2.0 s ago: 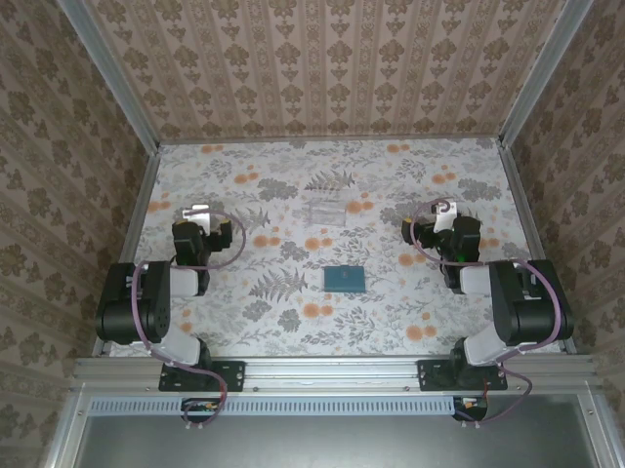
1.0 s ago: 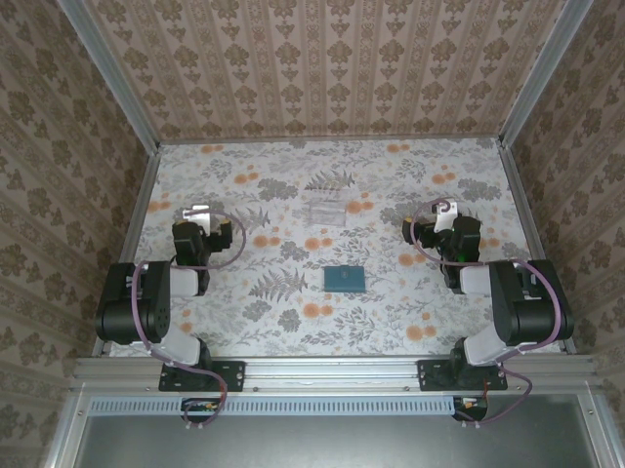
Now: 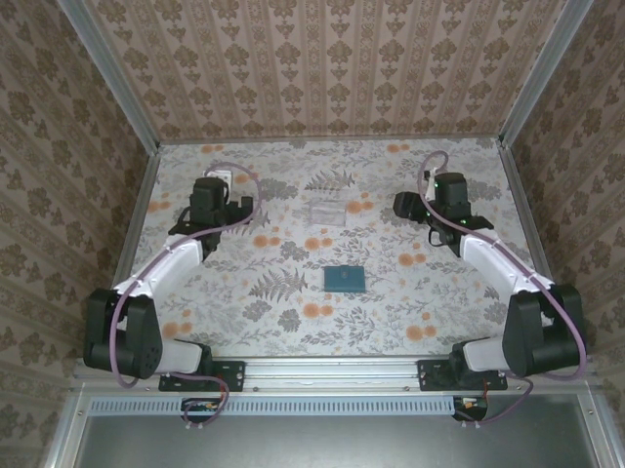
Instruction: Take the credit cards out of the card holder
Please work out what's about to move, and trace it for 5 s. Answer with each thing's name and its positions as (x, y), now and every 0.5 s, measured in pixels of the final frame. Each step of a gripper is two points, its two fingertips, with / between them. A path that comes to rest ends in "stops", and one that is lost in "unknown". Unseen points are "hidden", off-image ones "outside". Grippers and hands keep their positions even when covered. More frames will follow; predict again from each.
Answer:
clear acrylic card stand: (327, 208) (327, 208) (327, 208) (327, 208) (329, 209) (338, 218) (345, 224) stops
robot's left gripper: (208, 199)/(244, 201) (193, 220)/(228, 215) (186, 233)/(220, 225) stops
robot's right gripper: (399, 200)/(422, 204) (364, 200)/(377, 203) (346, 198)/(356, 199) (343, 198)/(351, 200) (346, 199)/(349, 199) (357, 209)/(358, 209) (361, 215)/(363, 215) (362, 210)/(370, 210) (343, 253)/(354, 236) (341, 284)/(341, 256) (344, 291)/(343, 264)

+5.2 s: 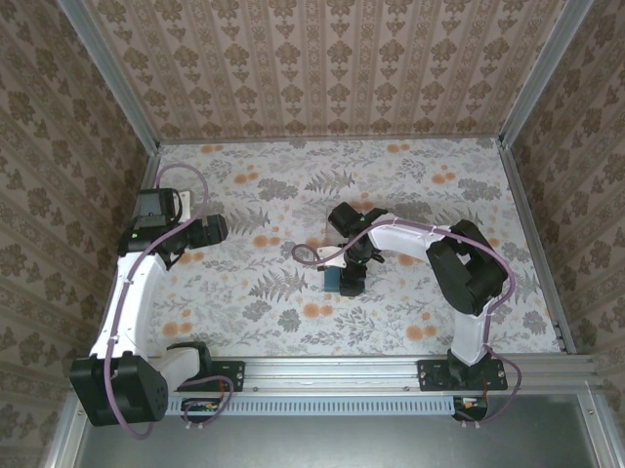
teal card holder: (345, 279) (344, 280) (341, 284) stops
robot's left gripper: (185, 234)/(220, 227) (185, 235)/(220, 228) (203, 238)/(237, 235) (243, 251)/(272, 246) (274, 263)/(290, 259) (315, 270)/(315, 270) (323, 278)/(323, 278) (322, 278)/(323, 278) (321, 280)/(321, 280) stops
robot's right gripper: (344, 291)/(343, 266) (340, 292)/(342, 273) (339, 281)/(356, 275) (326, 286)/(345, 285) (326, 278)/(352, 278) (340, 280)/(358, 282) (337, 287)/(354, 289) (333, 288)/(351, 288) (340, 287)/(353, 286) (347, 283)/(352, 282) (349, 281)/(358, 280)

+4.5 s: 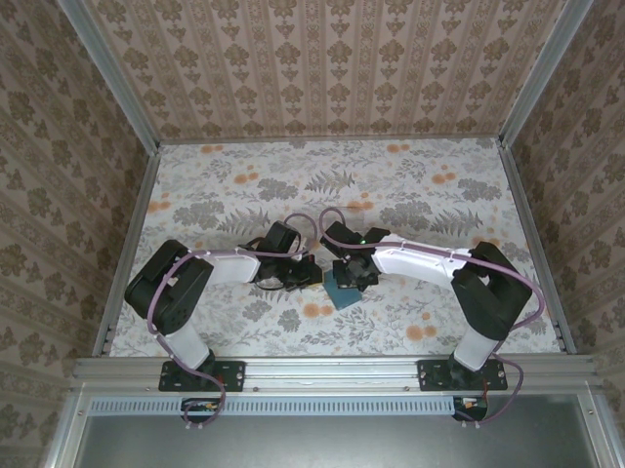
robot's left gripper: (322, 281)/(322, 281) (320, 283)/(320, 283) (318, 277)/(321, 276) (324, 270)/(325, 270) (329, 270)/(329, 270) (329, 271)/(329, 270) (328, 270)/(328, 270) (329, 271)/(329, 271) (319, 270)/(324, 269) (314, 273)/(332, 273) (311, 280)/(340, 284)
robot's right gripper: (347, 282)/(352, 282) (349, 281)/(357, 280) (342, 293)/(357, 293) (339, 291)/(353, 291) (338, 282)/(351, 282) (334, 281)/(347, 280) (340, 281)/(345, 280) (347, 276)/(347, 276) (348, 278)/(348, 278) (354, 283)/(354, 283) (366, 289)/(366, 289)

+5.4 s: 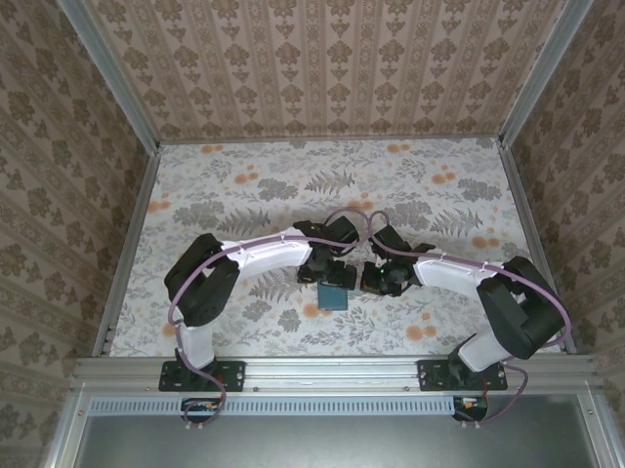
robot's left gripper: (315, 281)/(346, 286) (313, 284)/(344, 289) (313, 282)/(342, 287) (304, 278)/(331, 281) (315, 280)/(347, 286) (317, 285)/(349, 291) (319, 288)/(344, 292) (314, 286)/(337, 290) (307, 285)/(325, 287) (297, 286)/(302, 286) (298, 291)/(305, 291)
robot's right gripper: (364, 288)/(364, 288) (364, 288)/(364, 288) (365, 288)/(365, 288) (366, 287)/(366, 287) (366, 287)/(366, 287) (366, 287)/(366, 287) (366, 288)/(366, 288) (367, 288)/(367, 288) (367, 288)/(367, 288) (370, 289)/(370, 289) (374, 286)/(378, 287)

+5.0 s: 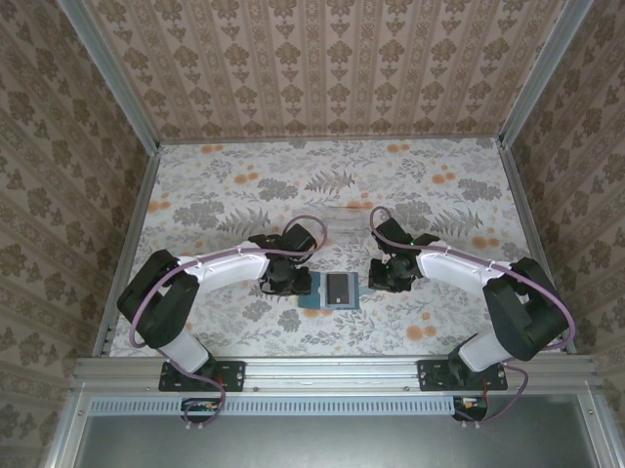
teal card holder: (329, 291) (329, 291) (331, 291) (332, 291) (333, 293) (337, 294) (340, 293) stops
robot's left gripper: (297, 291)/(304, 291) (292, 296)/(302, 297) (297, 284)/(310, 284) (298, 281)/(306, 282) (299, 290)/(309, 294) (304, 293)/(311, 296) (305, 288)/(311, 289) (312, 284)/(321, 282) (314, 281)/(321, 280) (312, 275)/(320, 275) (309, 278)/(316, 279)
robot's right gripper: (374, 286)/(378, 286) (373, 279)/(381, 280) (363, 279)/(369, 280) (359, 279)/(365, 281) (360, 282)/(366, 283) (361, 283)/(366, 284) (364, 287)/(372, 288) (367, 291)/(374, 292) (367, 291)/(373, 292) (367, 291)/(373, 292) (350, 284)/(355, 285)

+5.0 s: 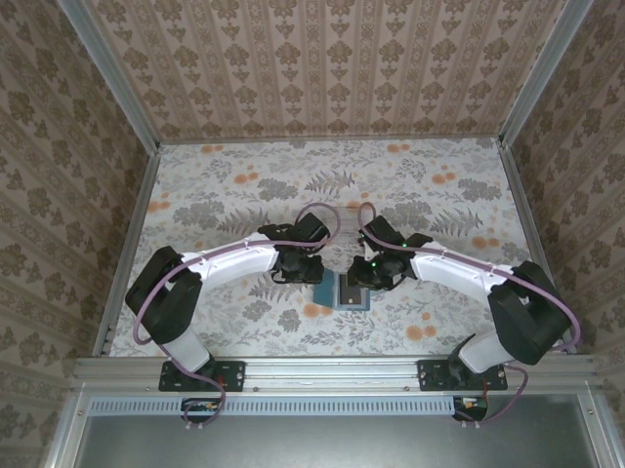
robot's left gripper: (310, 278)/(316, 279) (307, 277)/(313, 277) (316, 283)/(319, 283) (319, 284)/(322, 283) (329, 286)/(335, 285) (329, 288)/(336, 287) (329, 290)/(336, 289) (327, 290)/(333, 290) (328, 285)/(335, 284) (328, 291)/(334, 290) (322, 289)/(329, 289)
robot's right gripper: (350, 284)/(355, 285) (328, 285)/(331, 285) (326, 286)/(328, 286) (337, 273)/(340, 273) (352, 285)/(363, 287) stops

